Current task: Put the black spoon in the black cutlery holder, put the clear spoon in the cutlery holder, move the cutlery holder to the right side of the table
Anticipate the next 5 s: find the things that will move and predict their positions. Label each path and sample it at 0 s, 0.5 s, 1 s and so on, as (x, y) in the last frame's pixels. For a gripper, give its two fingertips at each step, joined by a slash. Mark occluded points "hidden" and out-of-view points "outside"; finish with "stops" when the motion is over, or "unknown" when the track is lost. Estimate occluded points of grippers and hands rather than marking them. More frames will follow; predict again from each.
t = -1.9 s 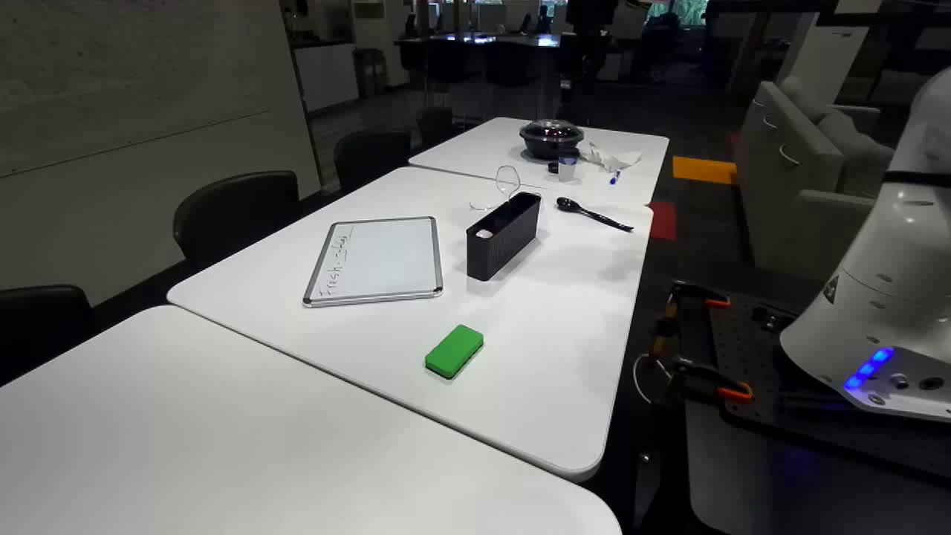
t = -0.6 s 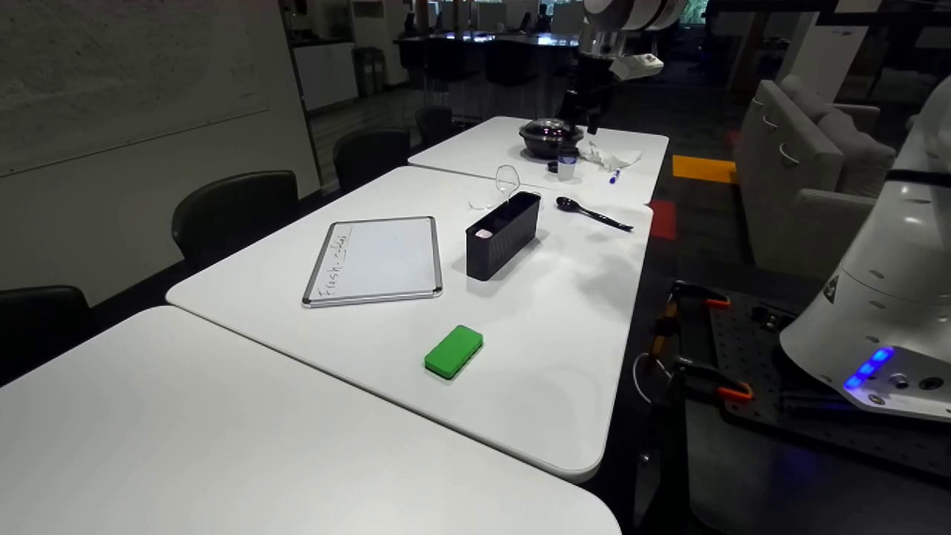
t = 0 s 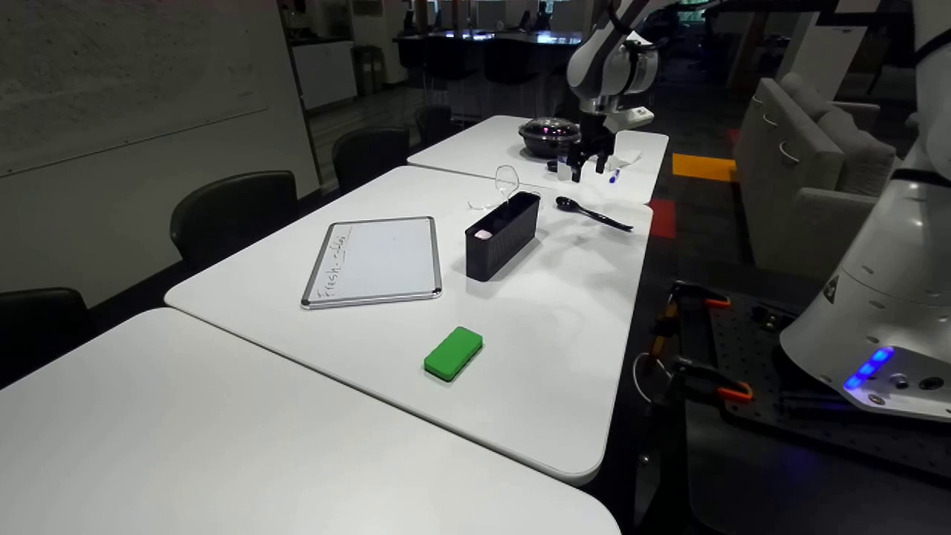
black spoon: (591, 214) (591, 214) (591, 214) (591, 214) (591, 214) (591, 214) (582, 211) (575, 186) (567, 158) (556, 139) (541, 132)
gripper: (599, 171)/(577, 180) (598, 167)/(576, 176) (597, 178)/(576, 188) (594, 193)/(573, 202) (590, 197)/(570, 206) (586, 203)/(570, 211) (577, 208)/(572, 211) (574, 200)/(570, 202) (567, 157)/(562, 158) (551, 125)/(546, 126) (555, 106)/(549, 108)

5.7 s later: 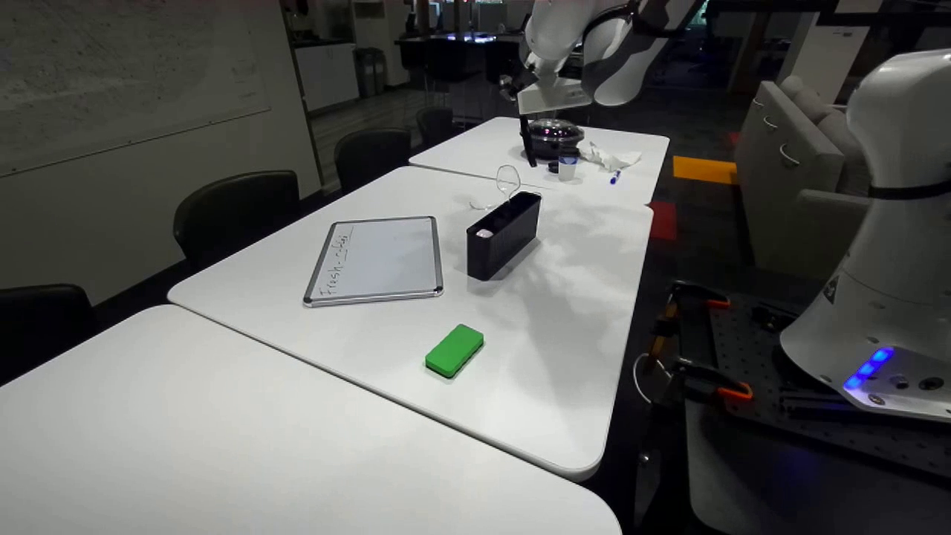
black spoon: (520, 122) (522, 136) (519, 140) (505, 147) (502, 160) (500, 174) (500, 185) (500, 191) stops
gripper: (522, 99)/(515, 100) (528, 111)/(520, 112) (525, 112)/(517, 112) (509, 126)/(502, 126) (506, 137)/(498, 138) (501, 156)/(493, 157) (501, 174)/(494, 175) (506, 177)/(490, 181) (511, 158)/(475, 165) (507, 136)/(470, 140) (539, 110)/(503, 115)

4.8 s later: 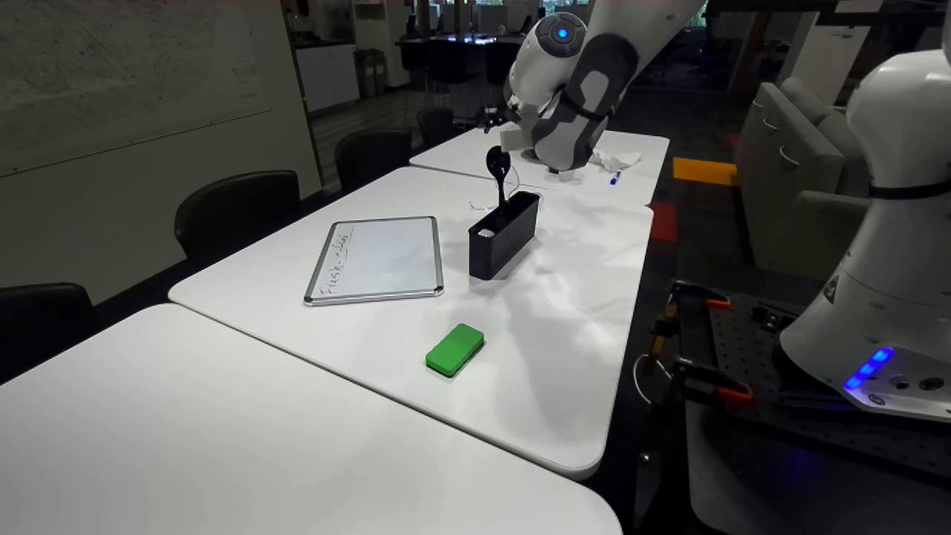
gripper: (523, 123)/(486, 127) (559, 83)/(525, 91) (557, 83)/(531, 96) (554, 94)/(530, 108) (559, 94)/(543, 111) (549, 123)/(546, 139) (543, 135)/(543, 150) (533, 148)/(538, 164) (519, 168)/(530, 184) (517, 181)/(529, 197) (516, 192)/(525, 204)

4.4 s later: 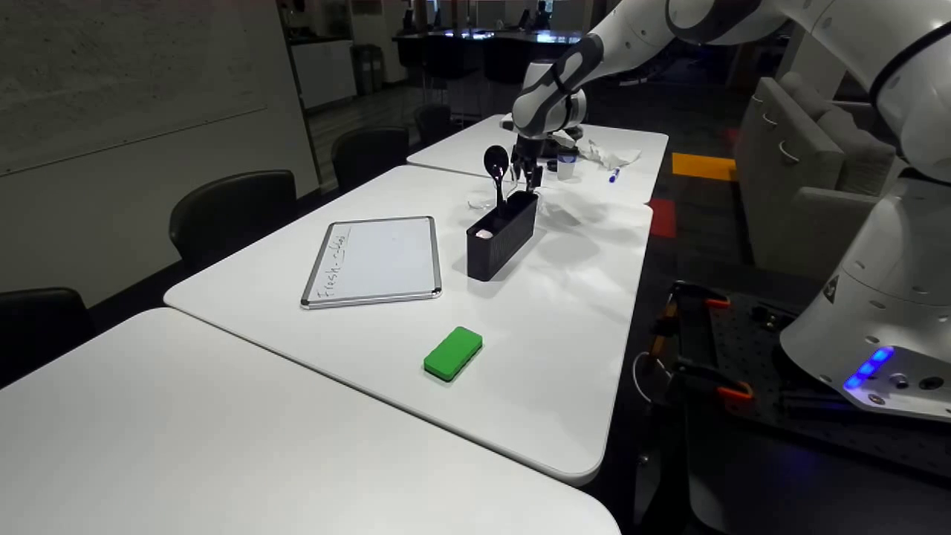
clear plastic spoon: (508, 205) (508, 205) (510, 195) (511, 184) (532, 146) (567, 102) (582, 76) (568, 88) (559, 95) (549, 109) (540, 124)
gripper: (517, 179)/(529, 195) (516, 190)/(526, 203) (517, 197)/(520, 201) (521, 185)/(521, 186) (540, 147)/(541, 148) (578, 98)/(578, 99) (588, 65)/(589, 66) (579, 75)/(580, 76) (563, 72)/(564, 73) (543, 84)/(545, 84) (535, 105)/(537, 105)

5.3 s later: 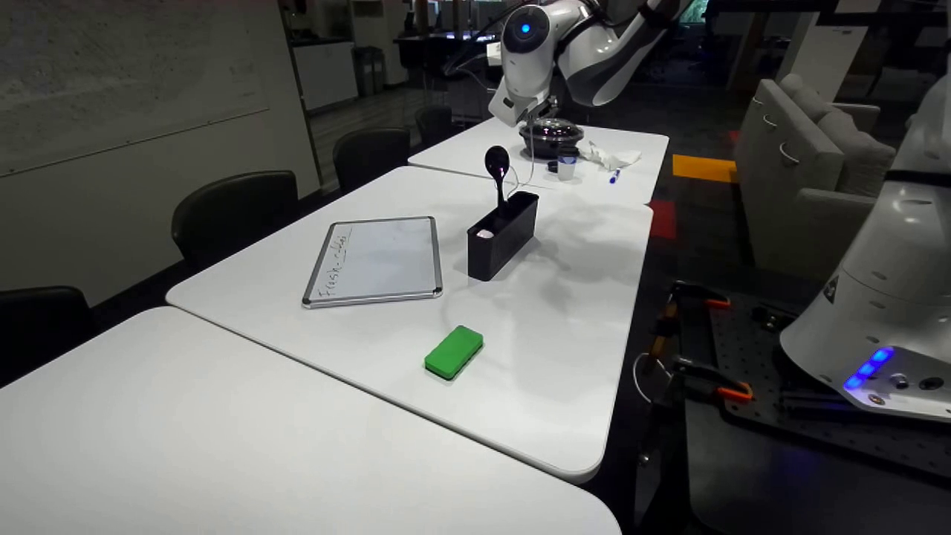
clear plastic spoon: (535, 138) (531, 159) (526, 176) (523, 190) stops
gripper: (528, 122)/(530, 122) (524, 143)/(525, 143) (519, 159)/(521, 158) (513, 165)/(517, 164) (501, 160)/(525, 154) (493, 134)/(528, 127) (491, 114)/(529, 114) (513, 121)/(554, 128) (518, 133)/(558, 144) (519, 137)/(559, 148) (515, 168)/(553, 177)

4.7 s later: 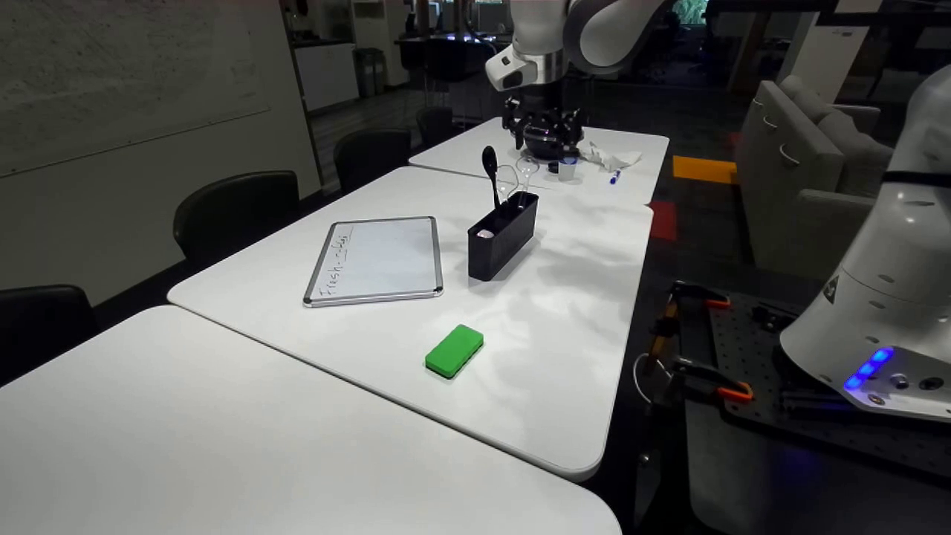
black spoon: (495, 193) (495, 193) (495, 193) (497, 195) (501, 195) (502, 182) (503, 169) (504, 156) (501, 127) (498, 128) (504, 156)
clear plastic spoon: (523, 196) (523, 196) (523, 196) (525, 198) (528, 198) (529, 185) (531, 172) (532, 159) (533, 129) (529, 137) (536, 162)
black cutlery holder: (502, 235) (502, 235) (502, 235) (502, 235) (504, 238) (504, 225) (504, 211) (504, 197) (501, 163) (497, 161) (504, 184)
gripper: (520, 146)/(560, 156) (511, 178)/(549, 186) (504, 203)/(541, 212) (507, 216)/(543, 224) (515, 226)/(533, 231) (519, 228)/(521, 228) (517, 224)/(519, 225) (513, 187)/(514, 188) (510, 152)/(511, 153) (502, 154)/(503, 154) (508, 175)/(509, 176)

